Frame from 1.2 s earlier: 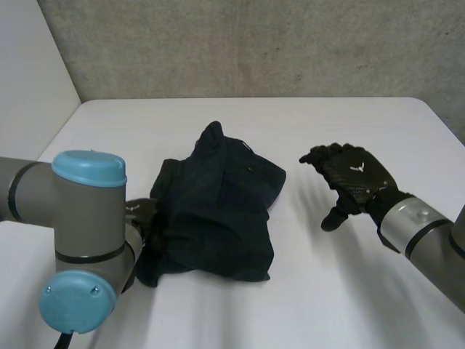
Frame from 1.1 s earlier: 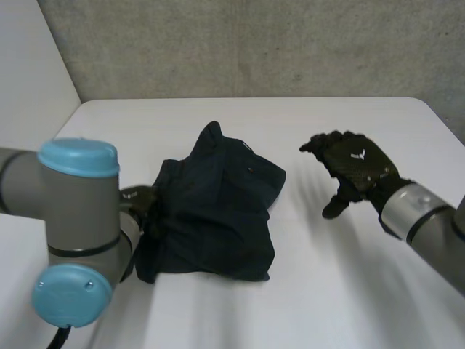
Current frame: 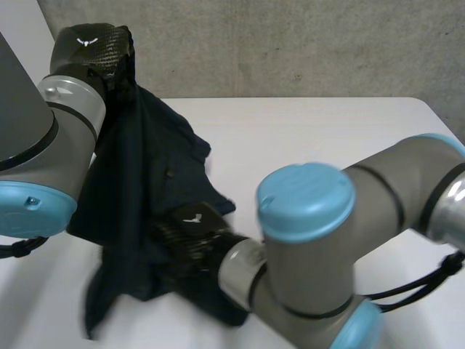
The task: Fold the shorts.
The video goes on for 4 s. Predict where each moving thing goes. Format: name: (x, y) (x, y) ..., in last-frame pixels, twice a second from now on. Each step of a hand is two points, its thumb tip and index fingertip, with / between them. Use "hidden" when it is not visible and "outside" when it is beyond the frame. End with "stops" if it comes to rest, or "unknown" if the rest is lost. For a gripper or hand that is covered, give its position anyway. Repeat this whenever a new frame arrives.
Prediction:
dark navy shorts: (149, 204) (133, 210) (138, 207) (193, 142) (219, 114) (242, 164) (247, 176) (246, 181) (245, 182)
left robot hand: (131, 84)/(132, 62) (137, 84)/(139, 62) (148, 87)/(153, 65) outside (179, 105)/(179, 84) (197, 191)/(199, 173) (185, 216)/(187, 202) (176, 219)/(180, 207) (182, 220)/(190, 208)
right robot hand: (161, 280)/(147, 229) (181, 258)/(163, 192) (227, 180)/(206, 123) (243, 36)/(232, 11) (280, 98)/(270, 76) (304, 156)/(295, 136) (314, 174)/(306, 153) (317, 175)/(310, 153) (318, 173)/(310, 151)

